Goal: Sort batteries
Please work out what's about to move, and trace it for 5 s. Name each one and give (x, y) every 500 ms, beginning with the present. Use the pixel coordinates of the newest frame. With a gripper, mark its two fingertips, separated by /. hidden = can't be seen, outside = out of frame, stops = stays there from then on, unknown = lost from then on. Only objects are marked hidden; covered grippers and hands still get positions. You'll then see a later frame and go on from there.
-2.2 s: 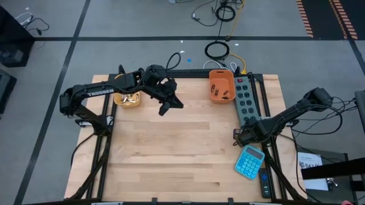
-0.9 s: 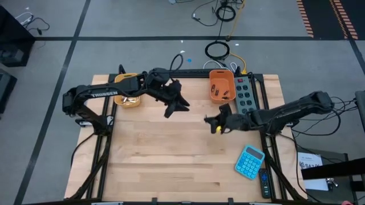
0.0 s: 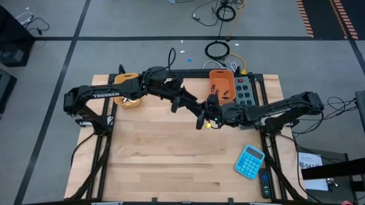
robot's left gripper: (197, 99)/(197, 102) (194, 97)/(193, 101) (195, 100)/(193, 106) (196, 101)/(196, 104) (196, 101)/(196, 101) (187, 90)/(187, 91) (148, 79)/(149, 79) (133, 87)/(135, 87) (127, 90)/(133, 91) (135, 85)/(138, 87) (144, 94)/(146, 97)
robot's right gripper: (188, 105)/(188, 105) (192, 106)/(192, 106) (193, 104)/(193, 104) (193, 103)/(193, 103) (192, 105)/(193, 103) (199, 110)/(203, 105) (204, 112)/(207, 107) (203, 118)/(206, 114) (214, 110)/(218, 106) (228, 104)/(229, 101) (232, 104)/(231, 103)

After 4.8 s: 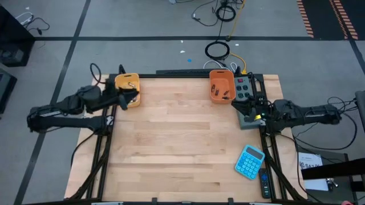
robot's left gripper: (136, 89)/(139, 91) (148, 104)/(149, 107) (148, 112)/(148, 114) (147, 115)/(147, 116) (143, 110)/(144, 111) stops

